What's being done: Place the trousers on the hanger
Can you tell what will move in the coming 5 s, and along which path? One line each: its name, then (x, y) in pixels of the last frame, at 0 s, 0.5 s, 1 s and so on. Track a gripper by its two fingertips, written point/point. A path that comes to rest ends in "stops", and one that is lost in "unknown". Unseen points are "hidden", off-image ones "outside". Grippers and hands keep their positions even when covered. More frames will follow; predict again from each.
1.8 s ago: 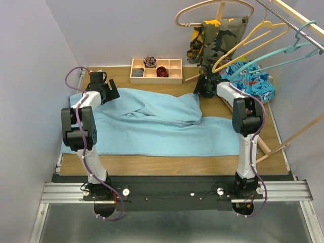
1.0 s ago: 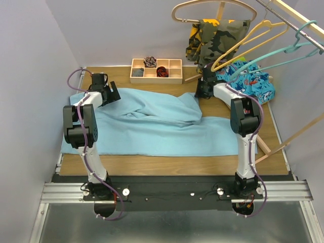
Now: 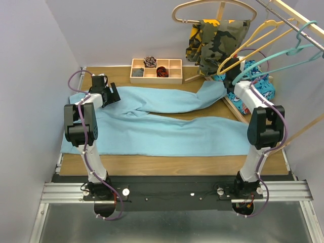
yellow hanger: (258, 43) (250, 41) (251, 41) (251, 41) (251, 41) (251, 41) (252, 41) (239, 48) (176, 86) (176, 93) (176, 95)
robot's left gripper: (106, 104)/(118, 99) (106, 103)/(118, 99) (107, 102)/(119, 98) (111, 102)/(124, 98) (112, 103)/(124, 99) (112, 104)/(124, 100) (112, 104)/(124, 100) (112, 103)/(124, 100) (112, 103)/(124, 100) (112, 101)/(124, 98) (113, 101)/(126, 97)
robot's right gripper: (235, 86)/(235, 86) (251, 95)/(251, 95) (241, 105)/(253, 111) (228, 90)/(239, 93) (222, 96)/(232, 97) (229, 94)/(229, 94) (232, 90)/(232, 90) (242, 81)/(242, 81) (245, 88)/(245, 88) (236, 93)/(249, 96) (205, 100)/(215, 100)

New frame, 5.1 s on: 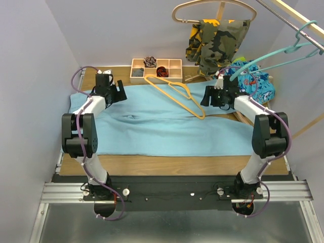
yellow hanger: (176, 95) (176, 95) (175, 95) (174, 96) (173, 95) (173, 93) (170, 93) (168, 89) (170, 86) stops
robot's left gripper: (113, 100)/(126, 97) (125, 98)/(138, 96) (139, 94)/(152, 93) (154, 92)/(166, 93) (160, 92)/(172, 92) (171, 95)/(182, 94) (176, 99)/(186, 96) (177, 100)/(186, 97) (188, 99)/(188, 99) (187, 101)/(187, 101) (188, 98)/(188, 98)
robot's right gripper: (201, 103)/(211, 103) (195, 106)/(203, 106) (194, 108)/(198, 108) (190, 109)/(195, 109) (192, 109)/(192, 109) (193, 102)/(193, 102) (186, 107)/(186, 107) (184, 106)/(184, 106) (182, 108)/(188, 107) (183, 110)/(195, 109) (181, 114)/(193, 115)

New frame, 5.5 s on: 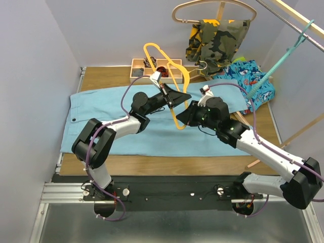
yellow hanger: (171, 83) (181, 83) (196, 75) (199, 73) (199, 82) (200, 84) (202, 74) (205, 72) (206, 81) (203, 90) (198, 93)
camouflage trousers: (217, 45) (217, 45) (217, 45) (218, 43) (219, 43) (218, 43) (219, 42) stops
beige wooden hanger: (214, 11) (214, 11) (214, 11) (215, 12) (216, 13) (215, 12) (216, 8) stops
robot's left gripper: (191, 95)/(191, 95) (191, 95)/(193, 92) (177, 85)/(184, 83) (160, 87)/(169, 84) (156, 90)/(164, 87) (152, 92)/(160, 90) (151, 92)/(159, 90) (151, 92)/(159, 90) (163, 82)/(170, 83) (173, 82)/(180, 83) (189, 83)/(197, 84)
robot's right gripper: (178, 116)/(179, 116) (182, 113)/(182, 113) (193, 103)/(193, 103) (197, 100)/(197, 100) (191, 112)/(191, 112) (194, 111)/(194, 111) (199, 99)/(199, 99) (199, 96)/(199, 96) (203, 107)/(203, 107) (199, 115)/(199, 115) (192, 117)/(192, 117)

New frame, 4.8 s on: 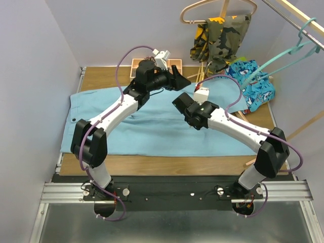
yellow hanger: (198, 93) (196, 93) (195, 95) (194, 98) (191, 95) (189, 94) (191, 94) (195, 101) (191, 101) (188, 100) (194, 88)
robot's left gripper: (183, 81)/(190, 82) (190, 82)/(199, 84) (192, 84)/(200, 86) (192, 94)/(201, 96) (192, 97)/(201, 98) (195, 101)/(202, 102) (199, 103)/(201, 103) (185, 102)/(185, 102) (178, 105)/(178, 105) (176, 97)/(176, 97) (183, 93)/(183, 93)
robot's right gripper: (194, 116)/(194, 116) (192, 117)/(192, 117) (191, 121)/(191, 121) (193, 121)/(193, 121) (192, 121)/(192, 121) (189, 121)/(189, 121) (186, 122)/(196, 122) (182, 113)/(200, 112) (177, 104)/(195, 103) (180, 106)/(197, 104) (172, 114)/(185, 113)

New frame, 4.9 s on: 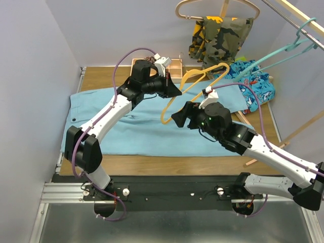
yellow hanger: (193, 88) (201, 89) (204, 89) (205, 91) (208, 83) (211, 73) (220, 52) (241, 41) (253, 41) (263, 41) (263, 46)
robot's left gripper: (182, 93)/(182, 93) (188, 94)/(188, 94) (191, 94)/(191, 94) (193, 99)/(193, 99) (187, 92)/(193, 93) (160, 77)/(169, 78) (142, 78)/(151, 78) (142, 80)/(151, 80) (142, 83)/(151, 83) stops
robot's right gripper: (173, 115)/(186, 114) (171, 115)/(183, 116) (166, 114)/(178, 115) (167, 114)/(172, 115) (167, 112)/(168, 112) (169, 100)/(170, 100) (170, 72)/(171, 73) (188, 54)/(189, 55) (197, 48)/(198, 49) (210, 39)/(210, 40) (214, 40)/(214, 41)

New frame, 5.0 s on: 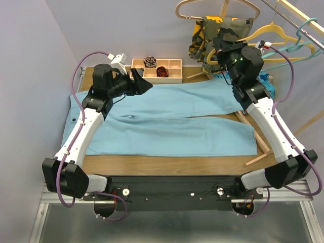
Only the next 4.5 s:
yellow hanger: (264, 46) (255, 41) (253, 43) (245, 48) (236, 51) (233, 50) (242, 48) (248, 47) (253, 45) (255, 42)
teal hanger: (282, 55) (284, 56) (282, 57) (274, 58) (267, 59) (266, 60) (275, 61) (280, 59) (282, 57) (283, 60)
camouflage trousers: (220, 43) (220, 43) (219, 44) (215, 45) (208, 46) (202, 45) (211, 44) (217, 44) stops
beige wooden hanger: (218, 8) (217, 9) (216, 9) (210, 11) (202, 11) (199, 10) (209, 9) (215, 10) stops
wooden clothes rack: (277, 74) (277, 75) (275, 76) (270, 77) (265, 78) (264, 77) (269, 78) (273, 78) stops
robot's left gripper: (143, 85)/(152, 85) (142, 85)/(151, 85) (137, 84)/(147, 83) (136, 90)/(147, 90) (135, 92)/(147, 91) (136, 92)/(147, 92) (136, 92)/(147, 91) (136, 92)/(148, 92) stops
robot's right gripper: (215, 39)/(215, 41) (209, 39)/(212, 50) (203, 42)/(210, 54) (192, 55)/(203, 65) (181, 72)/(194, 79) (183, 73)/(197, 80) (189, 62)/(203, 71) (198, 57)/(214, 68) (210, 53)/(228, 64) (211, 60)/(227, 71)

